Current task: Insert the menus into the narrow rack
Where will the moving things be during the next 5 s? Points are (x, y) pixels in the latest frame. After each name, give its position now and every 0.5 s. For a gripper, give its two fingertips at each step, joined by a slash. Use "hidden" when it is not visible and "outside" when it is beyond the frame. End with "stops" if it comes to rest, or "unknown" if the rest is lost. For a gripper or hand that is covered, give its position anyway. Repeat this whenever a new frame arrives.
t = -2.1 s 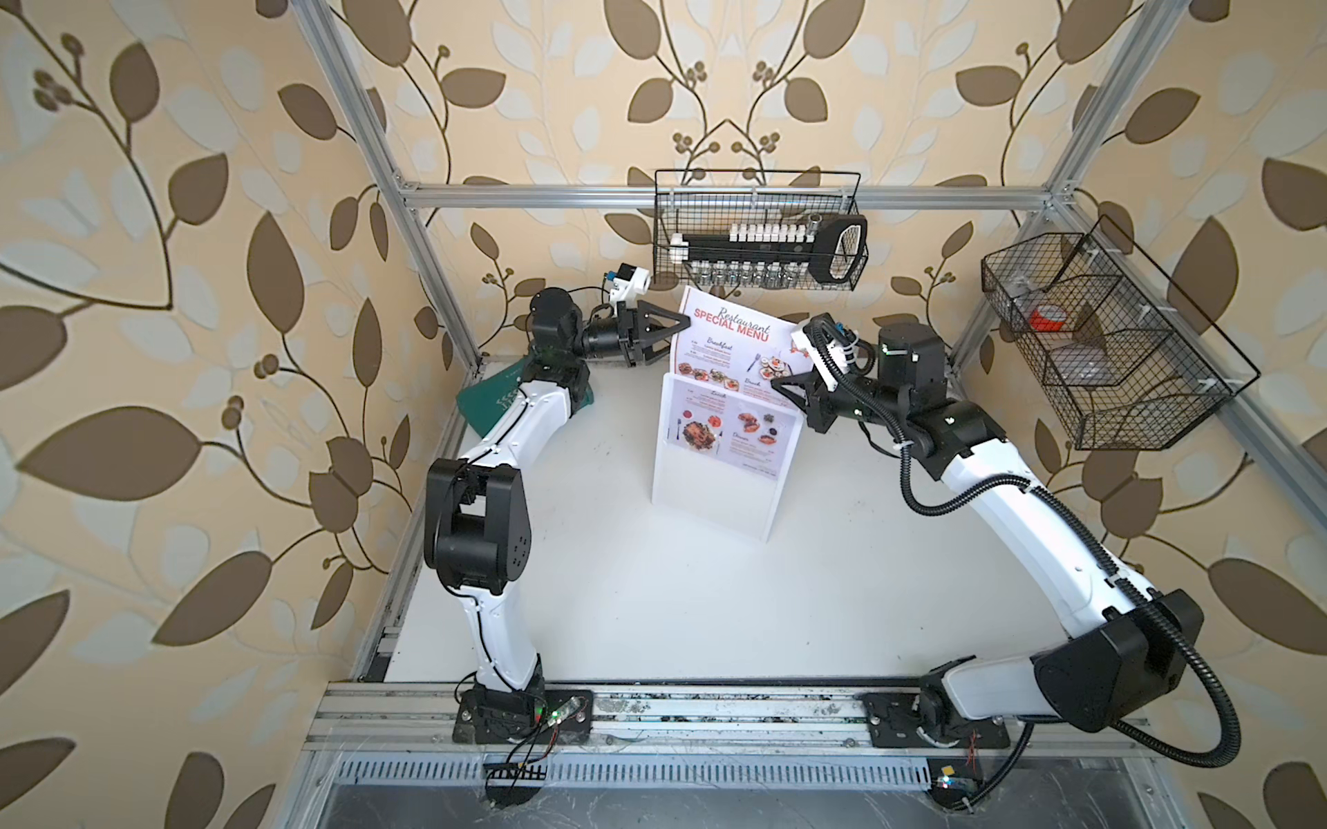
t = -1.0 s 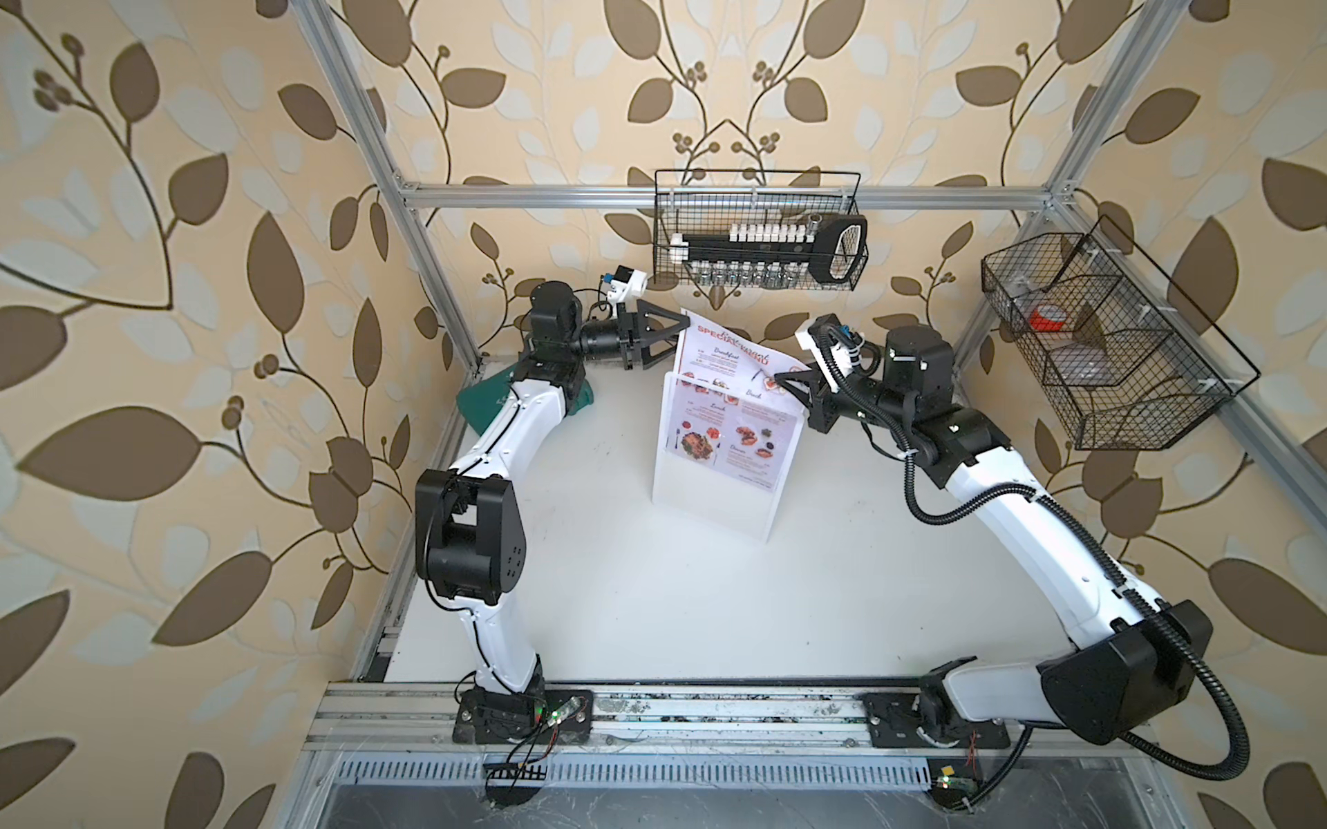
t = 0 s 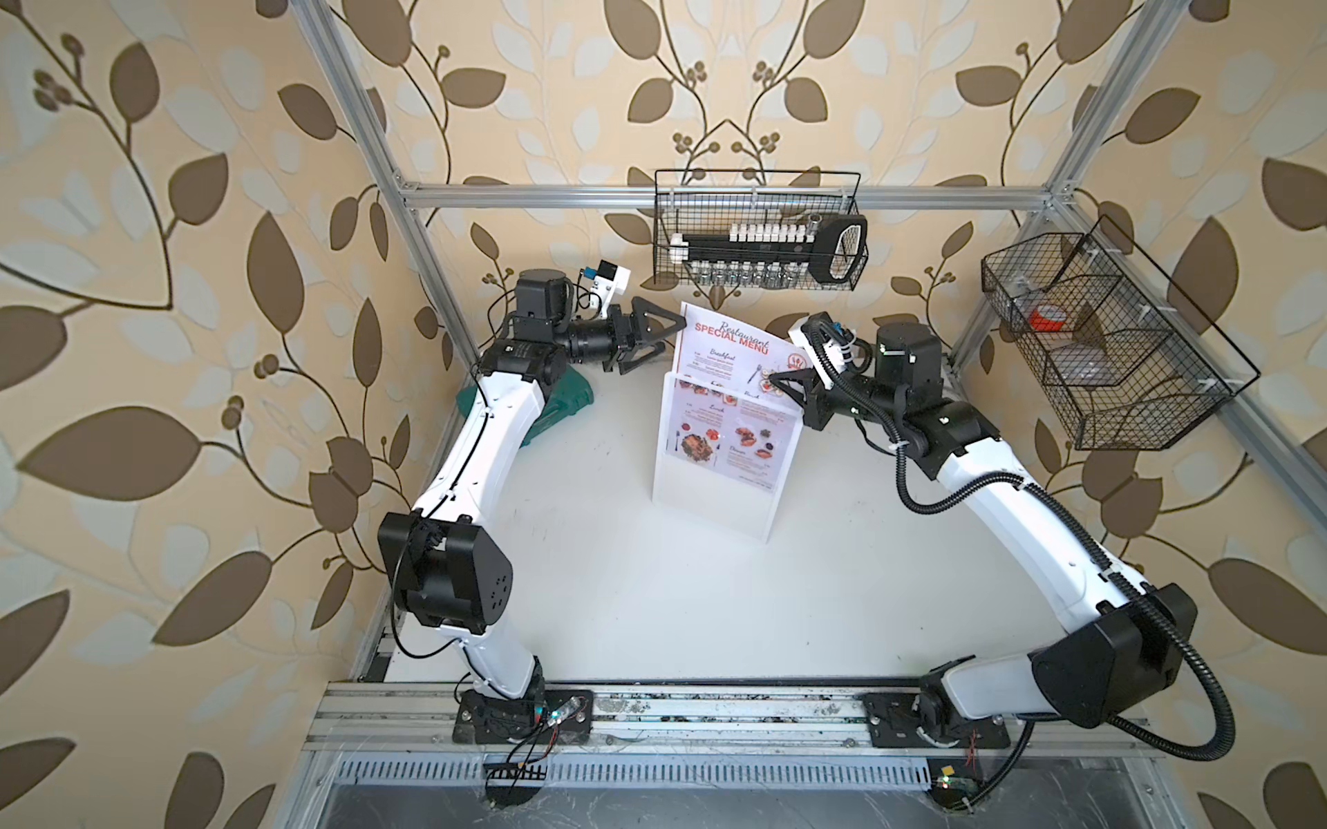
printed special menu sheet: (734, 400) (734, 404) (734, 404) (732, 421) (732, 422) (731, 427) (730, 434) stops
robot's left gripper: (666, 346)/(685, 323) (654, 347)/(679, 324) (653, 346)/(679, 323) (652, 349)/(681, 327) (654, 355)/(691, 337) (671, 341)/(713, 327) (683, 358)/(734, 354) (676, 349)/(729, 347) (673, 361)/(726, 361) stops
robot's right gripper: (771, 378)/(772, 376) (767, 390)/(777, 379) (773, 378)/(774, 378) (769, 397)/(772, 394) (775, 384)/(776, 382) (773, 395)/(774, 394) (766, 406)/(781, 390) (764, 405)/(778, 388) (764, 405)/(777, 388) (767, 394)/(773, 387) (769, 391)/(772, 387)

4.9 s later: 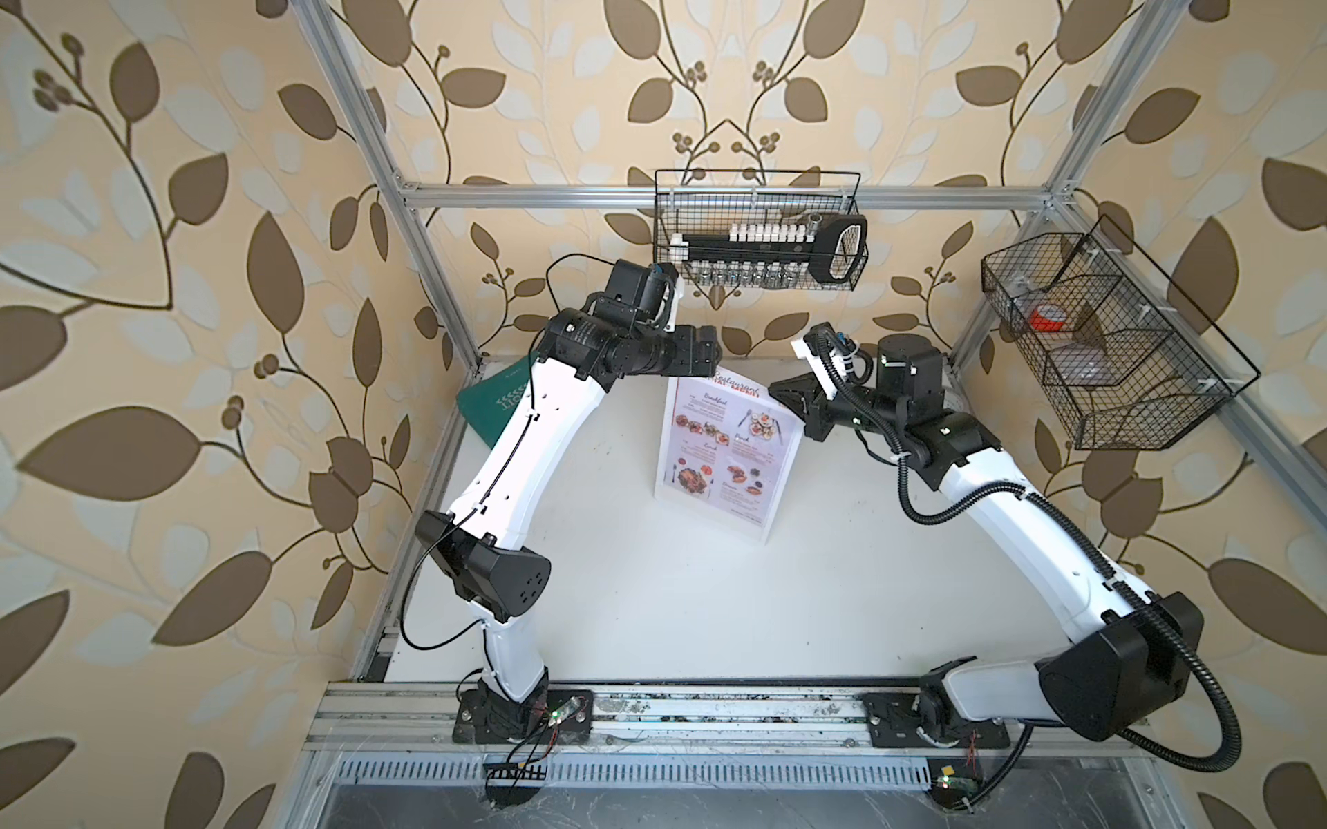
robot's left gripper: (666, 356)/(721, 356) (675, 363)/(727, 362) (673, 380)/(725, 380) (674, 368)/(727, 368) (669, 366)/(722, 364) (624, 372)/(675, 363) (627, 374)/(677, 365) (602, 377)/(652, 366) (543, 456)/(591, 443) (535, 484)/(583, 477) (531, 473)/(580, 467)
robot's right gripper: (769, 390)/(771, 388) (767, 394)/(782, 378) (780, 379)/(799, 361) (780, 375)/(800, 359) (752, 368)/(773, 357) (743, 377)/(765, 367) (739, 378)/(761, 368) (738, 381)/(760, 369) (849, 387)/(884, 382) (880, 467)/(913, 470) (870, 472)/(911, 476)

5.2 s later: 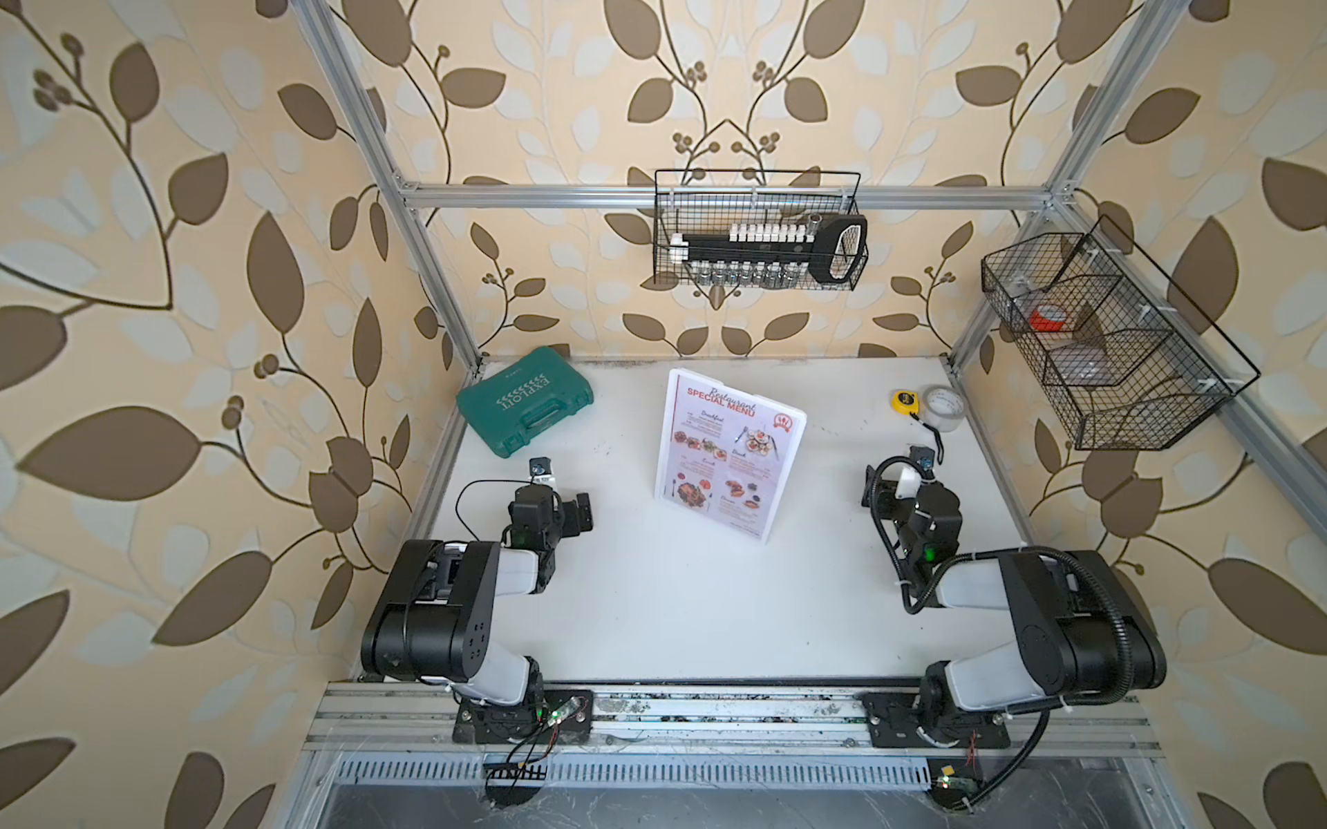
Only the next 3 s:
robot's right gripper: (870, 468)/(912, 472) (853, 442)/(886, 442) (776, 531)/(802, 529) (774, 495)/(801, 498) (785, 465)/(813, 466) (864, 480)/(903, 481) (866, 474)/(916, 477)

